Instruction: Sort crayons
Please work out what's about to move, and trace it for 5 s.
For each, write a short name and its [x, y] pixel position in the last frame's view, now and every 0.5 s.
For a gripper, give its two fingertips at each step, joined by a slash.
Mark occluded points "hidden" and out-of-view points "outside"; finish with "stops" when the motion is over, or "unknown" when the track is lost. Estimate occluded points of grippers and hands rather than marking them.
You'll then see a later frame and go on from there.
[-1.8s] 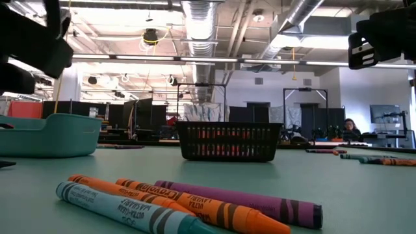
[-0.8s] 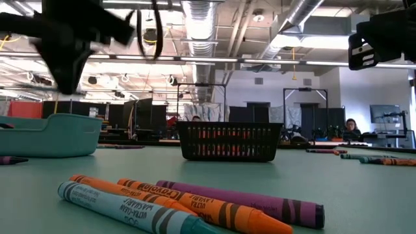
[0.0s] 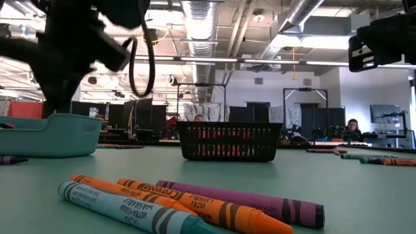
robot's left gripper: [55, 99]/[47, 102] outside outside outside outside outside outside outside outside outside outside
robot's right gripper: [371, 29]/[360, 34] [372, 28]/[360, 33] [372, 28]/[360, 33] [372, 30]/[360, 36] [372, 31]/[360, 36] [372, 33]/[361, 38] [373, 39]/[361, 44] stops

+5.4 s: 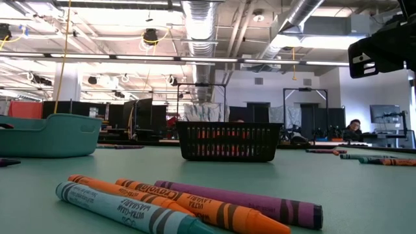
orange crayon: hidden [4, 127] [117, 93] [197, 84] [223, 108] [224, 111] hidden hidden hidden hidden hidden
robot's left gripper: outside outside [58, 66]/[57, 66] [198, 86]/[198, 86] [218, 117]/[219, 117] [216, 118]/[216, 118] [212, 119]/[212, 121] [200, 93]/[201, 93] [156, 45]/[149, 37] outside outside
robot's right gripper: [372, 41]/[361, 45] [372, 41]/[361, 45] [372, 41]/[361, 45] [372, 40]/[361, 45] [363, 47]/[353, 51] [364, 41]/[353, 44] [364, 41]/[353, 45] [364, 41]/[353, 45] [368, 9]/[355, 17] outside outside

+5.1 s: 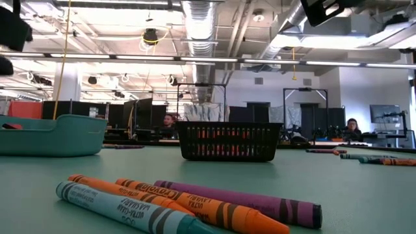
teal crayon: hidden hidden hidden [13, 108] [47, 106] hidden hidden hidden hidden hidden hidden
robot's left gripper: outside outside outside outside [68, 103]/[67, 103] [66, 115]/[65, 115] [69, 114]/[63, 115] [70, 114]/[62, 116] [111, 79]/[104, 78] [131, 20]/[122, 15] [119, 35]/[111, 29]
robot's right gripper: outside outside outside outside outside/[310, 1] outside/[310, 2] outside/[310, 4] outside/[312, 7] [365, 26]/[354, 33] outside outside

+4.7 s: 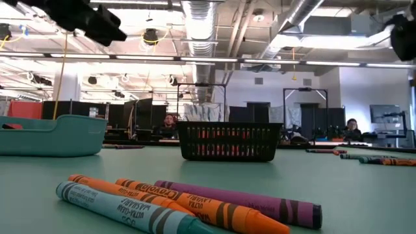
robot's left gripper: [125, 35]/[116, 30] [119, 36]/[110, 30] [120, 34]/[111, 28] [119, 34]/[111, 28] [120, 34]/[111, 29] [120, 34]/[111, 28] [115, 36]/[106, 30] [115, 33]/[105, 27] [115, 17]/[107, 11] [103, 15]/[96, 8] [105, 33]/[100, 28]
robot's right gripper: outside outside outside outside [371, 107]/[371, 107] [236, 69]/[236, 69] [218, 102]/[219, 102] [221, 115]/[222, 115] [241, 107]/[242, 106] [287, 83]/[288, 85] [341, 109]/[339, 111]

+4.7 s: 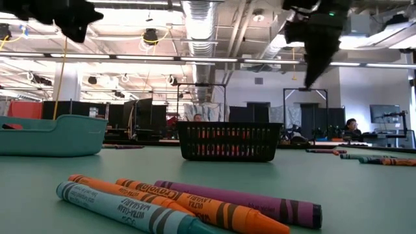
teal crayon: [367, 157] [367, 157] [367, 157] [359, 152] [344, 144] hidden hidden [71, 73] [65, 89] hidden hidden
robot's left gripper: [103, 15]/[96, 8] [103, 42]/[98, 37] [102, 71]/[96, 68] stops
robot's right gripper: [304, 83]/[303, 86] [354, 125]/[351, 125] [356, 151]/[353, 149] [359, 168]/[356, 167] [333, 146]/[333, 146] [240, 41]/[240, 41] [138, 18]/[138, 18] [56, 52]/[56, 52] [66, 81]/[68, 80] [77, 86]/[86, 84] [262, 34]/[253, 45]

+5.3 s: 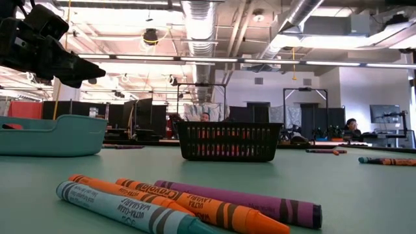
robot's right gripper: outside outside outside [255, 28]/[251, 57] [91, 87]/[113, 105] [72, 52]/[95, 75] outside/[54, 14] [97, 30]/[129, 66] [78, 120]/[110, 127] [72, 162]/[101, 161] [66, 161]/[98, 159]

